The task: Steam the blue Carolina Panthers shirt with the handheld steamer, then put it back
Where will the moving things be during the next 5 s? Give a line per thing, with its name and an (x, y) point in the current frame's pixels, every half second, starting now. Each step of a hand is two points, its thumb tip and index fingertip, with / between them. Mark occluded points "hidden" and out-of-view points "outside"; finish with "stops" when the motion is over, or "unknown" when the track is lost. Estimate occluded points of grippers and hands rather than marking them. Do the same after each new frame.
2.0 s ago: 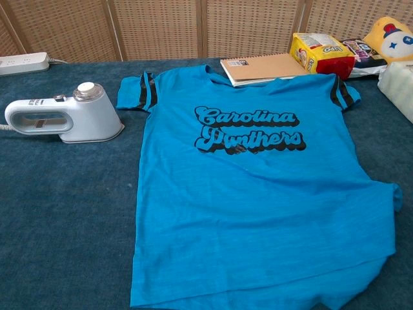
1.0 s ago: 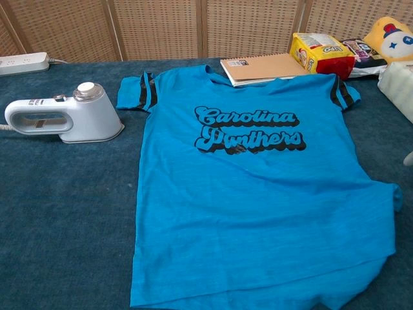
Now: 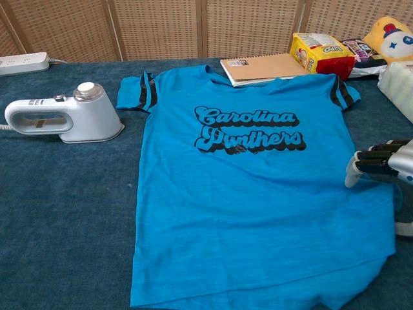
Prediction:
left robot hand: outside outside outside outside outside (0, 120)/(21, 63) (35, 121)/(52, 71) (55, 119)/(72, 73) (64, 118)/(77, 85) (65, 119)/(72, 98) (61, 115)/(68, 95)
right robot hand: (390, 228)/(348, 185) (368, 222)/(343, 201) (354, 213)/(352, 200) (367, 204)/(370, 192) (375, 201)/(378, 191) (381, 199)/(384, 189) (388, 198)/(390, 187) (392, 193)/(399, 183) (394, 188)/(407, 179) (396, 183)/(412, 176) (395, 181)/(412, 173)

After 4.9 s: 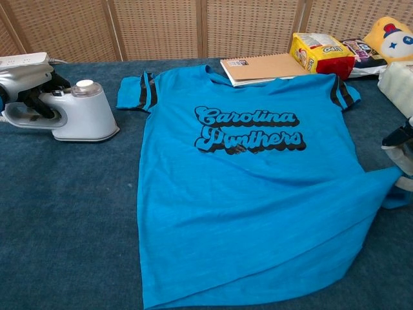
white handheld steamer: (66, 112) (64, 111) (62, 103) (96, 97) (148, 108) (186, 129) (206, 150) (197, 152) (191, 151) (212, 161) (212, 160)
left robot hand: (62, 116)/(68, 96) (59, 111)/(68, 92) (55, 104)/(63, 83) (88, 98)/(97, 76) (139, 109)/(147, 87) (175, 128)/(187, 108) (192, 147)/(208, 126) (181, 145)/(196, 126) (174, 142)/(188, 125) (195, 154)/(212, 136) (194, 151)/(210, 133)
right robot hand: (395, 181)/(412, 174) (397, 179)/(412, 172) (396, 178)/(412, 171) (399, 177)/(412, 169) (407, 176)/(412, 163) outside outside outside outside outside outside

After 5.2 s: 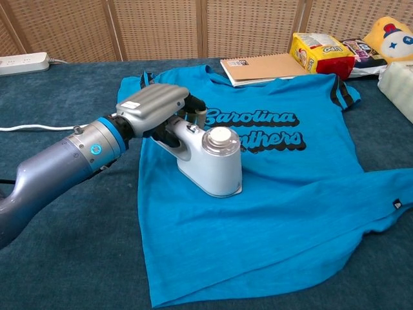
white handheld steamer: (203, 156) (183, 141) (194, 149) (208, 173) (200, 175) (185, 156) (185, 156) (194, 178) (184, 161) (198, 169) (213, 181)
left robot hand: (185, 145)/(200, 128) (166, 131)/(179, 115) (177, 142)/(191, 124) (192, 163)/(210, 143) (182, 163)/(201, 144) (168, 144)/(184, 128) (167, 145)/(183, 128) (174, 167)/(193, 149) (164, 150)/(180, 133) (180, 161)/(197, 141) (196, 170)/(215, 150)

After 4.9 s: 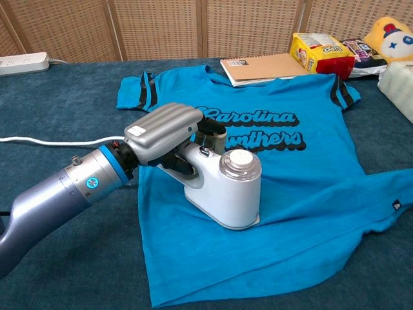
white handheld steamer: (216, 185) (203, 169) (193, 164) (219, 174) (190, 158) (201, 167) (218, 177) (192, 161) (167, 135) (124, 108) (80, 96)
left robot hand: (199, 173)/(219, 153) (183, 157)/(202, 140) (176, 152)/(193, 136) (202, 163)/(221, 145) (171, 145)/(187, 130) (181, 157)/(199, 139) (200, 166)/(219, 148) (172, 150)/(189, 132) (150, 125)/(164, 104) (109, 101)/(122, 79) (69, 90)/(78, 70)

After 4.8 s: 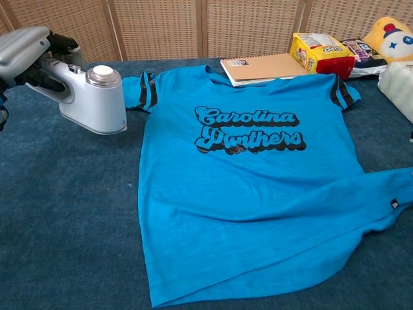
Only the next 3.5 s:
white handheld steamer: (83, 95) (76, 98) (88, 110) (87, 115) (85, 119) stops
left robot hand: (71, 89)/(81, 68) (65, 92)/(74, 72) (77, 104)/(86, 85) (75, 113)/(86, 73) (72, 120)/(85, 62) (66, 117)/(75, 55) (47, 112)/(51, 43) (25, 111)/(29, 37)

